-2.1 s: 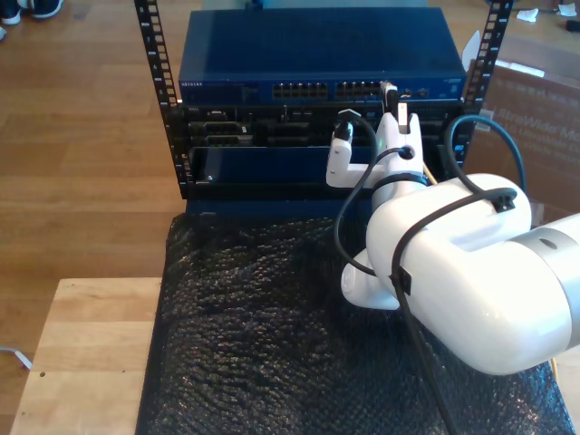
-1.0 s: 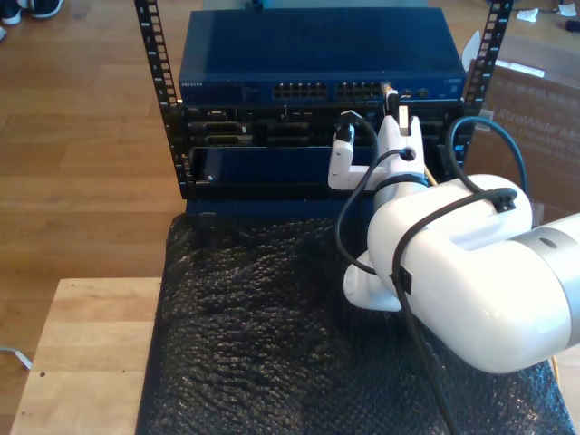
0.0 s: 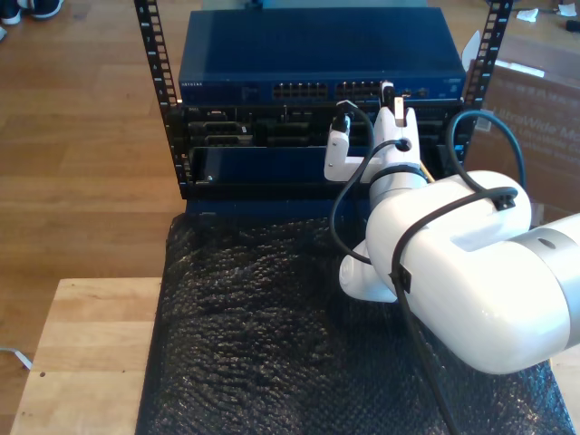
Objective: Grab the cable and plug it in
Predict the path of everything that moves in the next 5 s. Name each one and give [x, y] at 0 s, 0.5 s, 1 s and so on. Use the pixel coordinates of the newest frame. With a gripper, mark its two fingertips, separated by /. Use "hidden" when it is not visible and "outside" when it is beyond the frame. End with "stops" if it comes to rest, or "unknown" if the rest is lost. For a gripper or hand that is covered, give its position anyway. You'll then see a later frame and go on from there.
robot's right gripper: [390, 96]/[391, 91] [394, 103]/[397, 92] [388, 163]/[391, 128] [504, 190]/[505, 137] outside outside outside outside outside outside outside

